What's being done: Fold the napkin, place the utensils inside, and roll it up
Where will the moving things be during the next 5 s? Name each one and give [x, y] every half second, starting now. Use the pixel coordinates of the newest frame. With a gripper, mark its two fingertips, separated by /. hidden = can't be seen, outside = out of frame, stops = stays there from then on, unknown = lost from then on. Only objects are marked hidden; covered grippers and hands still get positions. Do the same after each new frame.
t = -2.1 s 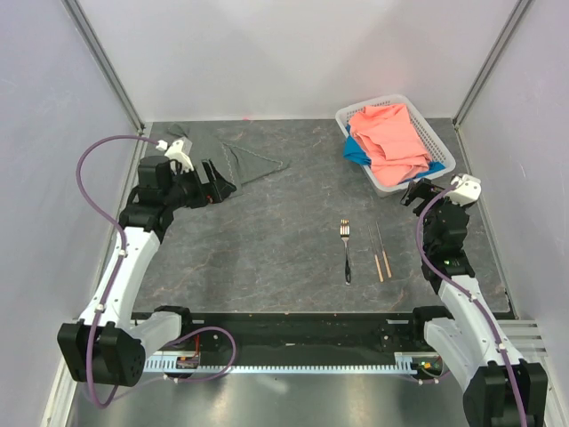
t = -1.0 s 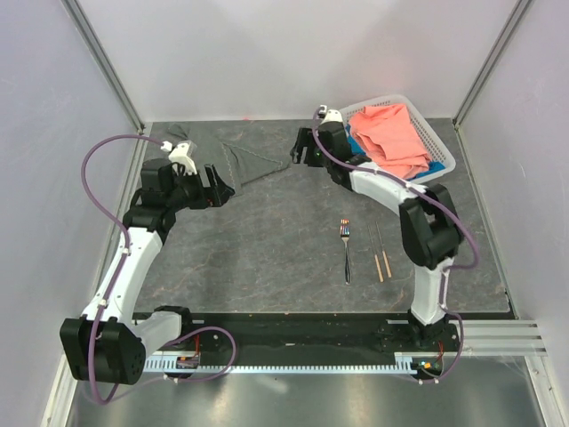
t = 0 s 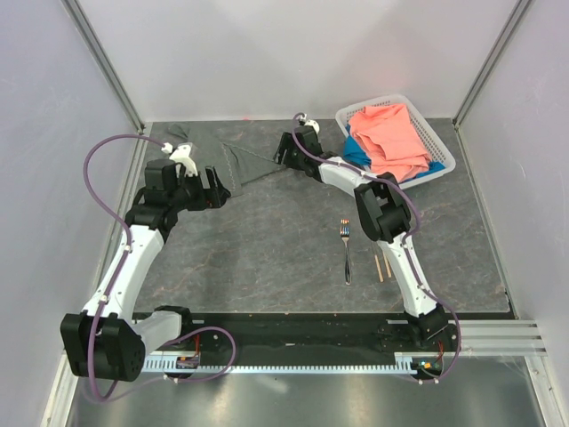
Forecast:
grey-green napkin: [222, 160] [230, 167] [244, 175] [271, 183] [272, 184] [272, 184] [272, 184] [269, 182] [269, 174] [273, 168] [266, 174]
robot's left gripper: [205, 195]/[229, 193] [204, 193]/[229, 192] [206, 193]/[227, 192] [259, 219]/[277, 223] [280, 213]/[293, 217] [285, 219]/[298, 223] [290, 220]/[290, 220] [240, 169]/[240, 169] [164, 142]/[164, 142] [153, 147]/[153, 147] [173, 183]/[173, 183]
robot's right gripper: [275, 158]/[291, 162] [282, 165]/[282, 165] [314, 175]/[314, 175] [342, 187]/[342, 187] [345, 198]/[345, 198] [343, 197]/[343, 197] [342, 198]/[342, 198] [347, 186]/[347, 186] [371, 126]/[371, 126] [375, 73]/[375, 73] [317, 166]/[334, 164]

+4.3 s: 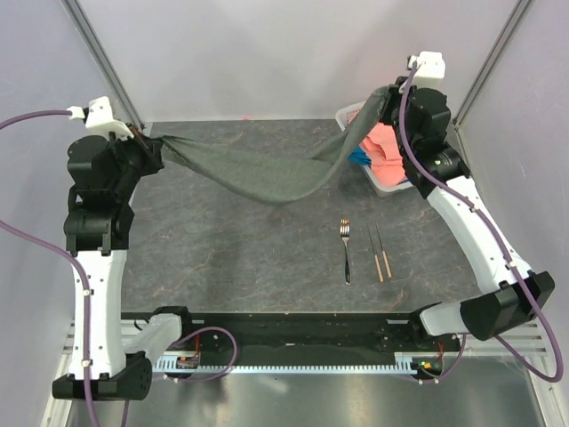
grey-green napkin: [276, 166] [269, 172] [262, 177] [256, 182] [260, 180] [279, 180] [290, 185] [276, 190] [276, 190] [276, 190] [274, 183]
robot's left gripper: [160, 139]/[160, 139] [171, 185]/[171, 185] [175, 181]/[175, 181] [176, 180]/[176, 180] [180, 175]/[180, 175] [185, 168]/[185, 168] [176, 190]/[176, 190] stops
robot's right gripper: [389, 92]/[389, 92] [330, 115]/[351, 114] [301, 192]/[318, 190] [297, 195]/[314, 196] [311, 187]/[311, 187] [352, 144]/[352, 144] [300, 137]/[314, 136] [307, 185]/[319, 183] [305, 188]/[316, 187] [308, 189]/[311, 189] [308, 183]/[308, 183]

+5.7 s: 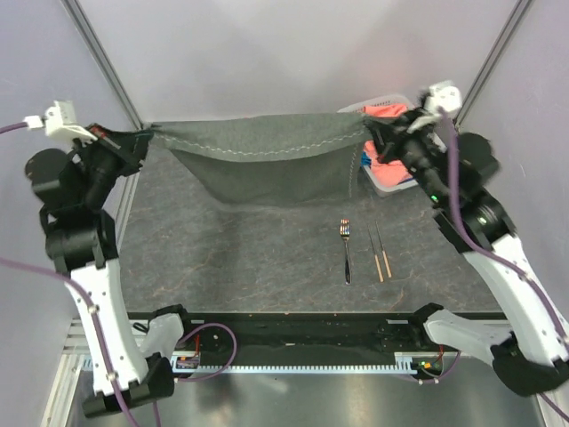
grey-green napkin: [269, 157] [274, 165] [243, 171] [246, 139] [254, 182] [253, 208] [252, 210] [256, 209] [263, 206] [269, 205] [269, 205]
robot's left gripper: [149, 130]/[149, 130] [130, 116]/[130, 116] [141, 117]/[141, 117] [103, 131]/[103, 131] [141, 145]/[141, 145] [148, 175]/[169, 157] [184, 183]/[205, 169] [197, 196]/[217, 181] [186, 197]/[205, 182] [190, 193]/[205, 179] [187, 189]/[200, 178]
robot's right gripper: [367, 117]/[367, 117] [375, 85]/[375, 85] [331, 101]/[331, 101] [371, 88]/[371, 88] [299, 74]/[299, 74] [287, 141]/[309, 137] [292, 165]/[313, 163] [296, 202]/[315, 201] [320, 193]/[339, 196] stops

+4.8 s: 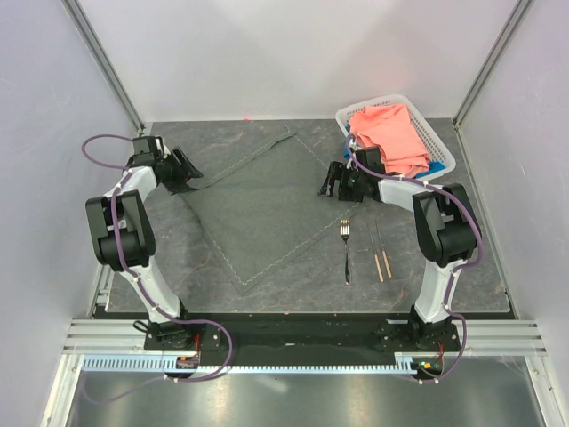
grey-green napkin: [269, 205] [268, 205] [268, 204] [268, 204] [268, 204] [267, 203] [265, 198] [265, 200] [262, 205] [259, 222] [259, 224]
robot's left gripper: [189, 186]/[202, 175] [185, 189]/[196, 180] [189, 184]/[189, 184] [179, 179]/[179, 179] [184, 175]/[184, 175] [183, 172]/[183, 172] [175, 165]/[175, 165] [169, 179]/[177, 163] [193, 173]/[205, 157] [210, 174]/[225, 161] [233, 185]/[251, 180]
robot's right gripper: [320, 194]/[339, 198] [320, 195]/[338, 198] [320, 195]/[338, 198] [320, 195]/[338, 198] [281, 215]/[300, 209] [247, 273]/[263, 261] [256, 257]/[274, 248] [255, 265]/[272, 252] [245, 282]/[260, 267] [245, 318]/[259, 300] [259, 265]/[277, 252]

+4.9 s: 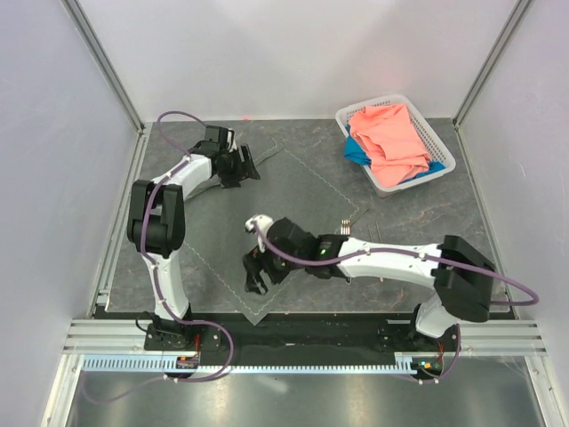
robot's left gripper: [240, 184]/[258, 177] [225, 180]/[242, 177] [222, 179]/[237, 178] [222, 174]/[230, 173] [218, 170]/[218, 170] [204, 160]/[204, 160] [202, 164]/[221, 157] [235, 205]/[251, 194] [276, 226]/[291, 221] [283, 239]/[296, 235] [286, 241]/[298, 237]
robot's right gripper: [247, 288]/[263, 271] [285, 250]/[305, 242] [288, 250]/[308, 242] [289, 251]/[309, 243] [289, 251]/[309, 243] [289, 254]/[309, 246] [271, 211]/[291, 206] [260, 160]/[276, 166] [257, 147]/[270, 156] [260, 136]/[271, 147] [266, 118]/[274, 130]

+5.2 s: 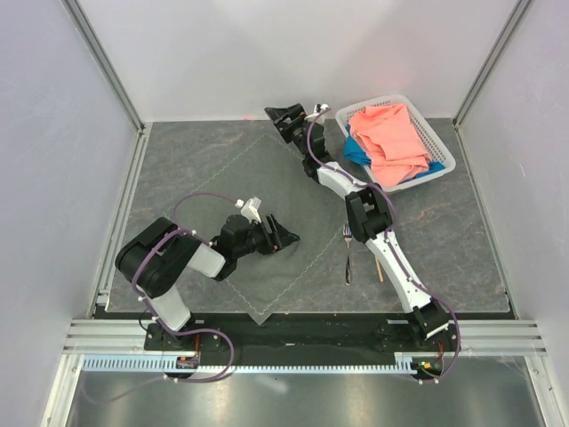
grey-green napkin: [264, 222] [264, 222] [263, 220] [262, 216] [252, 213] [252, 213] [252, 213] [252, 213] [252, 212] [249, 212] [240, 213]
robot's left gripper: [287, 241]/[299, 237] [289, 237]/[302, 232] [257, 221]/[272, 214] [238, 220]/[250, 208] [224, 214]/[233, 200] [223, 212]/[232, 198] [216, 184]/[226, 171] [209, 172]/[223, 162] [204, 175]/[219, 165] [204, 183]/[218, 172] [210, 215]/[222, 203]
robot's right gripper: [265, 111]/[274, 122] [268, 105]/[285, 111] [324, 167]/[349, 170] [349, 195]/[371, 198] [350, 202]/[369, 205] [351, 204]/[365, 206] [355, 206]/[362, 207] [358, 206]/[358, 206] [357, 195]/[357, 195] [323, 184]/[323, 184] [248, 203]/[256, 202]

